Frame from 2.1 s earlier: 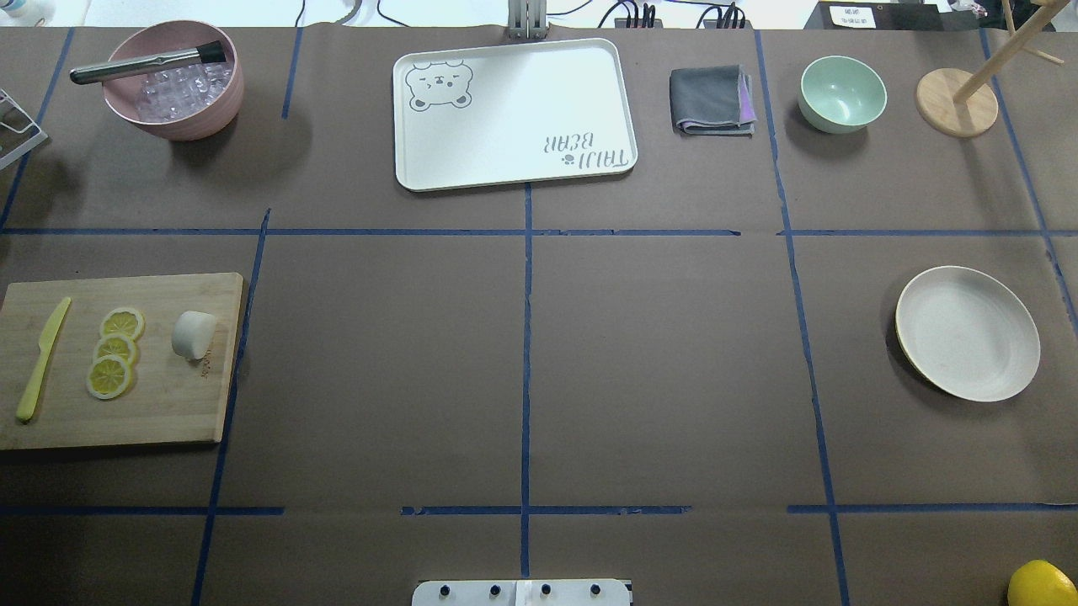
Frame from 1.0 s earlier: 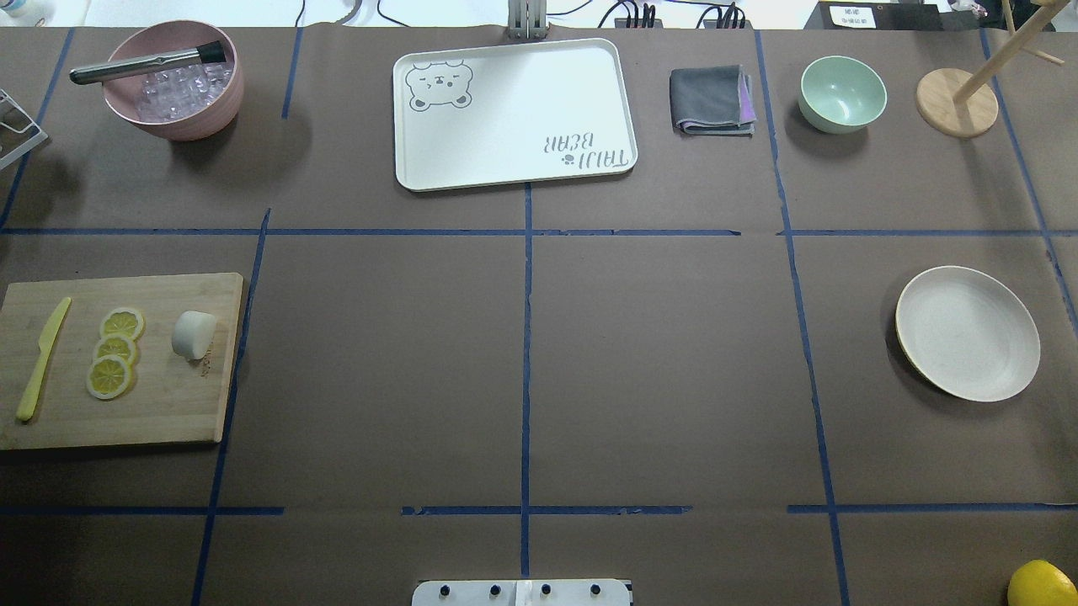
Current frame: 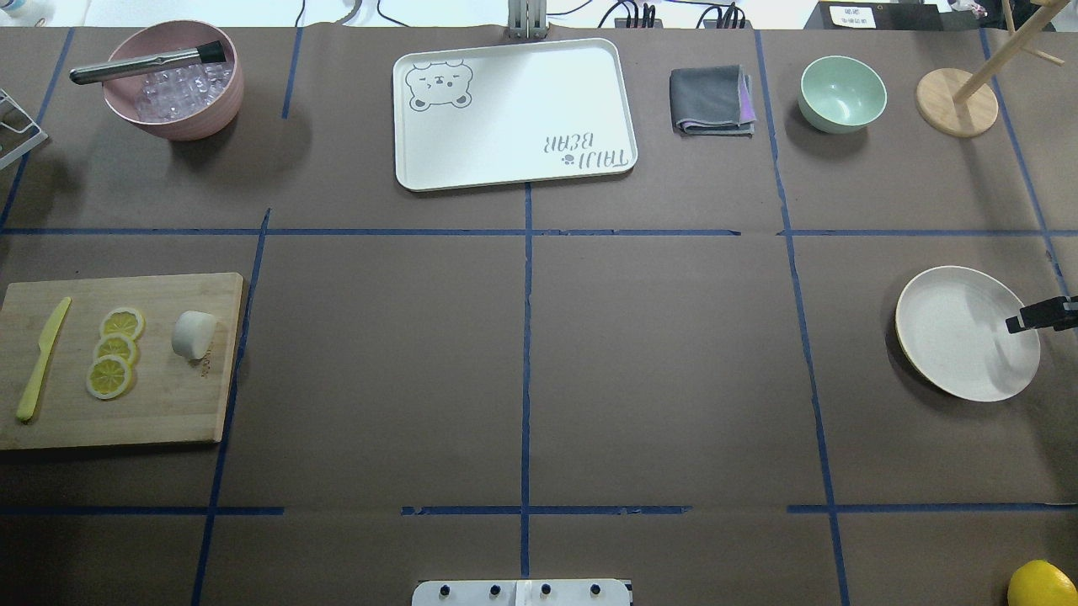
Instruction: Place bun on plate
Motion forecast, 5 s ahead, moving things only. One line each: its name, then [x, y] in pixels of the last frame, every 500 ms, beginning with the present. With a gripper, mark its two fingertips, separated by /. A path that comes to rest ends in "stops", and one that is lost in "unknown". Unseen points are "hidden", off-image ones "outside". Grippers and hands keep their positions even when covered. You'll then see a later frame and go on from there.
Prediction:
round white plate: [967, 333] [956, 331] [891, 291] [737, 259] [589, 267] [549, 296] [508, 325] stops
robot's right gripper: [1001, 326]/[1045, 324] [1006, 329]/[1019, 328] [958, 282]/[960, 282] [803, 237]/[805, 237] [619, 282]/[621, 282] [570, 326]/[573, 327] [571, 313]/[605, 316] [683, 222]/[746, 222] [923, 190]/[982, 174] outside outside

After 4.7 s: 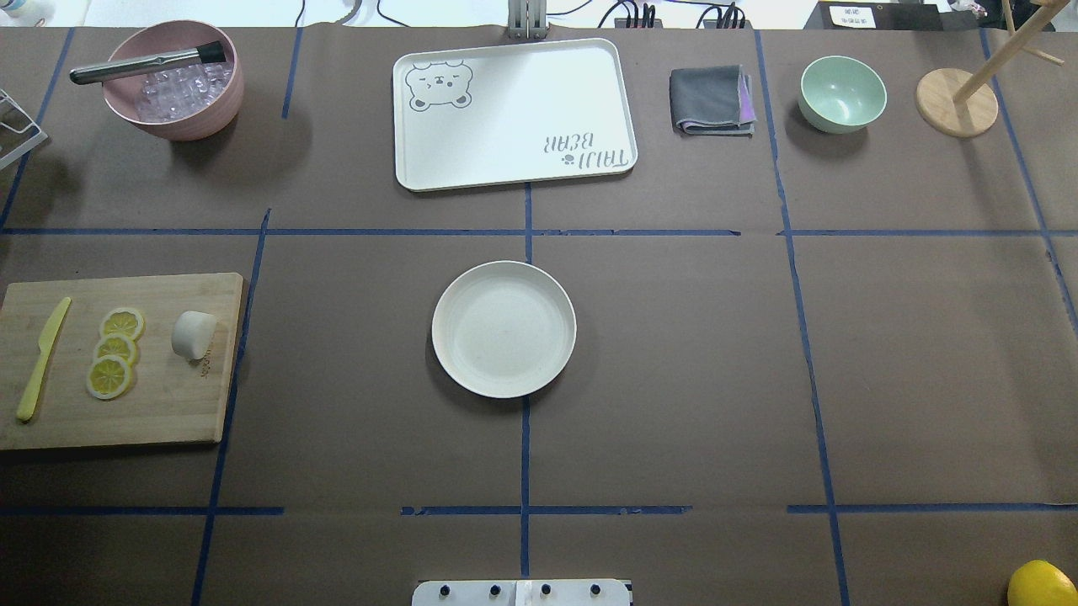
white bun: [195, 335] [195, 335] [195, 335] [195, 335] [195, 335] [195, 335] [195, 335] [212, 329] [261, 312] [325, 299] hidden
robot's left gripper: outside outside outside outside outside/[36, 257] [91, 287]/[150, 296] [156, 329]/[215, 341] [170, 339]/[214, 348] [198, 335]/[213, 338] [312, 307]/[329, 308] [471, 332]/[489, 330]

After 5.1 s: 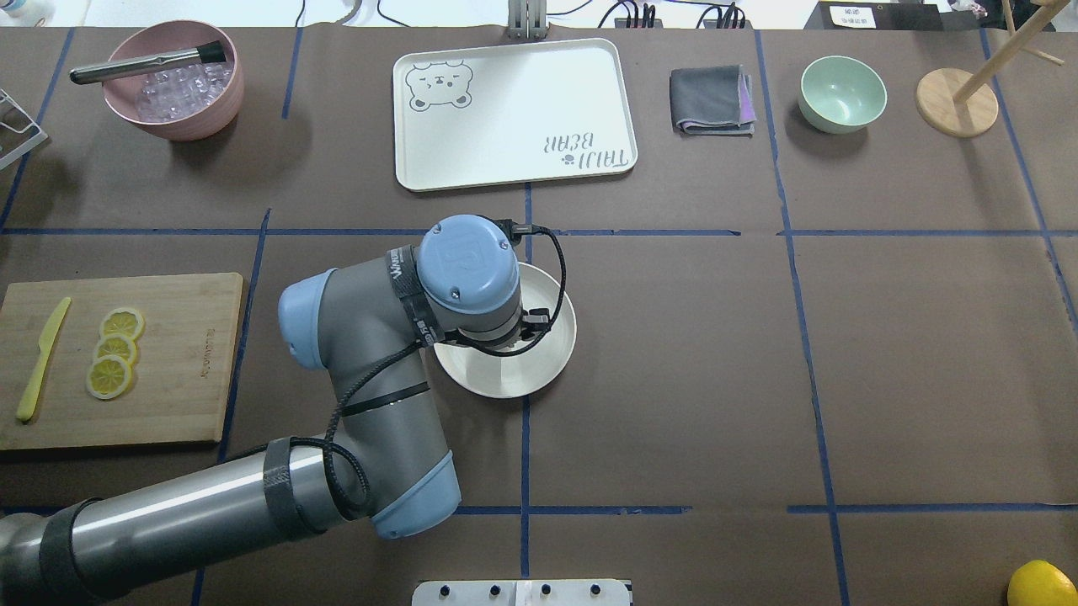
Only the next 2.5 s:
robot's left gripper: [488, 341]/[507, 339] [495, 352]/[530, 349] [477, 339]/[541, 336] [348, 293]/[415, 303] [64, 203]/[133, 228] outside

